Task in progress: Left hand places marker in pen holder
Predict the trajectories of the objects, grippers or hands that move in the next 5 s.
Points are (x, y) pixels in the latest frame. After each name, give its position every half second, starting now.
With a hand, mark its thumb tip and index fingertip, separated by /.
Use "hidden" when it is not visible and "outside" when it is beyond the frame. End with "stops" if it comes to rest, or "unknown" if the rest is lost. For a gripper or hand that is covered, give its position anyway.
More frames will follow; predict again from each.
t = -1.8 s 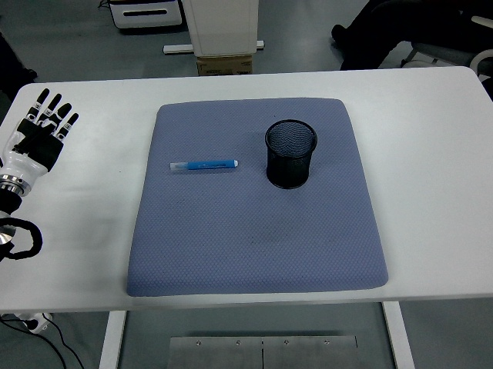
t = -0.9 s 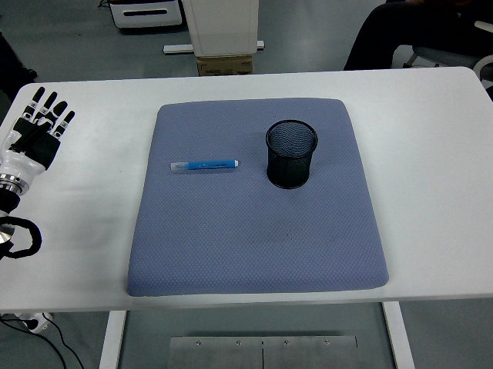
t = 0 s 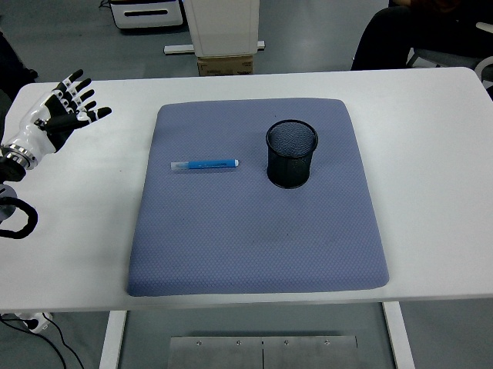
black and white robot hand: (109, 110)/(81, 72) (148, 105)/(135, 53) (164, 132)/(163, 76) (178, 167)/(197, 109) (193, 184)/(223, 128) (197, 190)/(230, 137) (196, 193)/(231, 141) (194, 191)/(230, 141) (197, 192)/(232, 148) (202, 184)/(229, 159) (203, 182)/(226, 165)

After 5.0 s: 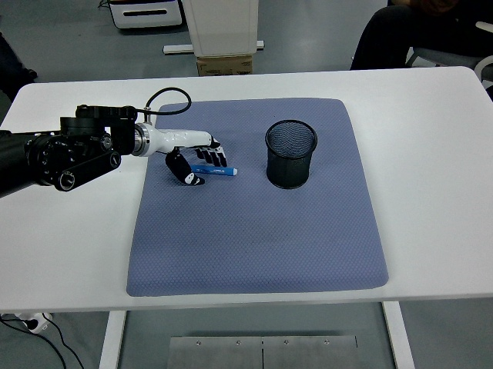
blue marker: (204, 169) (204, 172) (205, 172) (206, 171) (206, 164) (208, 158) (212, 148) (218, 131) (231, 121) (255, 114) (286, 116)
black and white robot hand: (203, 182)/(226, 165) (206, 180)/(223, 171) (208, 178)/(222, 173) (207, 178)/(220, 175) (208, 170)/(221, 168) (210, 165)/(223, 163) (214, 155)/(227, 153) (221, 139)/(234, 136) (234, 128)/(247, 126) (258, 122)/(271, 119) (288, 125)/(302, 121)

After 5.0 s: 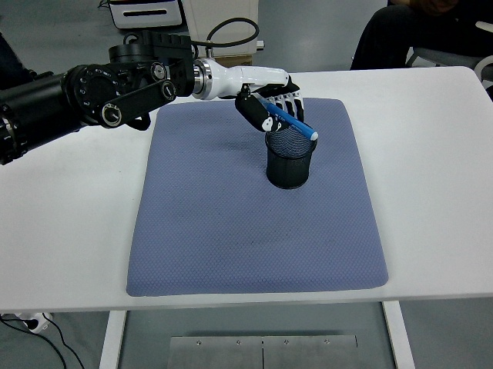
blue marker: (286, 116) (318, 112) (324, 114) (326, 115) (322, 117) (307, 140) (295, 153) (295, 149) stops
black and white robot hand: (288, 125)/(302, 121) (320, 118)/(334, 111) (326, 121)/(341, 110) (328, 123)/(344, 108) (324, 123)/(340, 106) (320, 123)/(329, 81) (256, 95)/(249, 38) (148, 81)/(126, 39) (82, 92)/(57, 64) (74, 102)/(50, 80) (92, 105)/(69, 83)

